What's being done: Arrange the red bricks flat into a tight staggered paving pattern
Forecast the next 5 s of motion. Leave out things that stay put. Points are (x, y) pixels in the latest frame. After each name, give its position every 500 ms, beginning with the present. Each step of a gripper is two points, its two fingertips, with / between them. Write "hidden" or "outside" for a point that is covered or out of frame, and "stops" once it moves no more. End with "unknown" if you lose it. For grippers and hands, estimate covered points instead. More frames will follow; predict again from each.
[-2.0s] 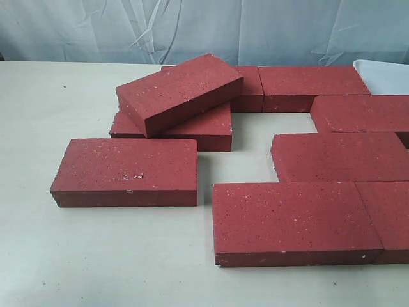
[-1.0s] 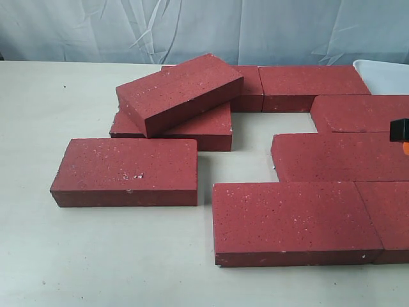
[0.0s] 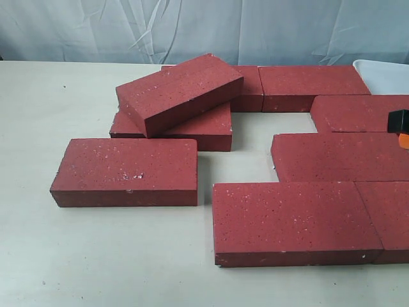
red brick: (180, 95) (180, 95) (180, 95) (180, 95) (180, 95) (180, 95) (180, 94) (186, 91) (198, 83) (206, 78) (207, 79)
robot's left gripper: outside outside (27, 162)/(27, 162) (125, 139)/(125, 139) (135, 98)/(135, 98) (96, 70)/(96, 70) (109, 104)/(109, 103) (129, 110)/(130, 109) (145, 86)/(145, 86) (150, 75)/(150, 75) (139, 84)/(139, 84)
robot's right gripper: (408, 141)/(408, 141) (407, 140)/(408, 140) (404, 139)/(405, 140) (378, 145)/(378, 145) (377, 147)/(377, 147) (359, 100)/(359, 100) (296, 119)/(296, 119) (289, 120)/(290, 120) stops

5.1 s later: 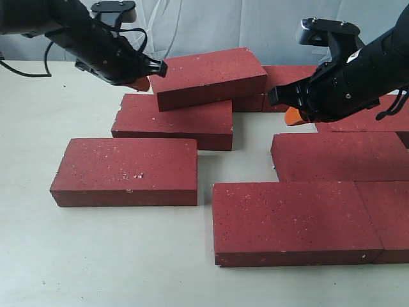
red brick: (208, 79) (208, 79) (207, 72) stops
red brick: (174, 122) (174, 122) (174, 122) (174, 122) (174, 122) (174, 122) (174, 122) (174, 122) (174, 122) (174, 122) (183, 122)
robot's left gripper: (148, 88)/(149, 88) (180, 97)/(180, 97) (181, 80)/(181, 80) (179, 77)/(180, 77) (179, 89)/(179, 89) (179, 85)/(180, 86) (173, 91)/(173, 91) (135, 77)/(136, 77) (94, 102)/(95, 102) (111, 123)/(112, 123) (126, 127)/(126, 127)

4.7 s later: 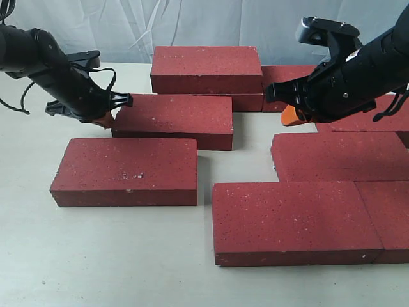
red brick: (174, 122) (190, 123) (202, 123) (216, 123) (224, 124) (228, 123) (233, 122) (239, 121) (246, 121) (253, 120) (257, 121)
robot's left gripper: (115, 124)/(116, 124) (133, 129)/(133, 129) (144, 129)/(144, 129) (158, 128)/(158, 128) (166, 134)/(167, 134) (170, 126)/(170, 126) (172, 123)/(172, 123) (182, 118)/(182, 118) (190, 118)/(190, 118) (197, 115)/(197, 115) (202, 116)/(203, 115)

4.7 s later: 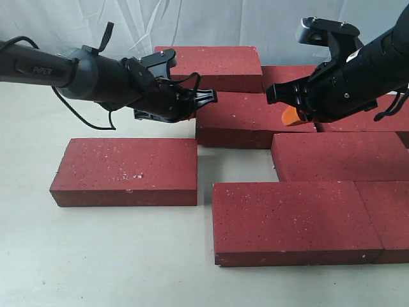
red brick: (254, 120) (259, 121) (263, 122) (267, 123) stops
robot's left gripper: (198, 114)/(198, 114) (203, 120)/(203, 120) (209, 123)/(209, 123) (214, 123)/(214, 122) (210, 127)/(210, 127) (186, 105)/(186, 105) (162, 72)/(162, 72) (92, 80)/(92, 80) (52, 95)/(52, 95) (42, 104)/(43, 105) (38, 126)/(38, 126)
robot's right gripper: (286, 121)/(287, 121) (286, 121)/(287, 121) (287, 121)/(287, 121) (287, 121)/(287, 121) (287, 121)/(287, 121) (288, 125)/(288, 125) (289, 136)/(289, 136) (290, 153)/(291, 153) stops

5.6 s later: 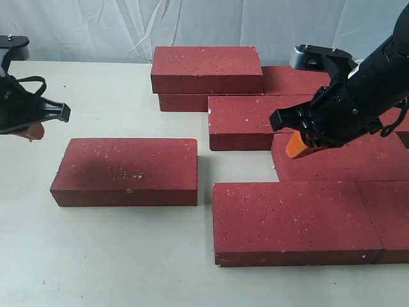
red brick with white chips: (127, 172) (127, 172) (127, 172) (127, 172) (127, 172) (127, 172) (127, 172) (128, 172) (136, 172) (142, 172) (142, 171)
robot's left gripper: (41, 134)/(41, 134) (70, 145)/(71, 145) (35, 139)/(35, 139) (33, 130)/(33, 130) (43, 135)/(43, 135) (41, 150)/(41, 150) (52, 153)/(52, 153) (56, 153)/(56, 153) (72, 165)/(72, 165) (79, 162)/(79, 162) (76, 157)/(76, 157)
robot's right gripper: (290, 154)/(291, 154) (290, 151)/(290, 151) (259, 150)/(259, 150) (221, 140)/(221, 140) (206, 166)/(206, 166) (204, 163)/(204, 163) (211, 160)/(211, 160) (209, 155)/(209, 155) (213, 157)/(213, 156) (208, 162)/(209, 162) (194, 188)/(194, 188)

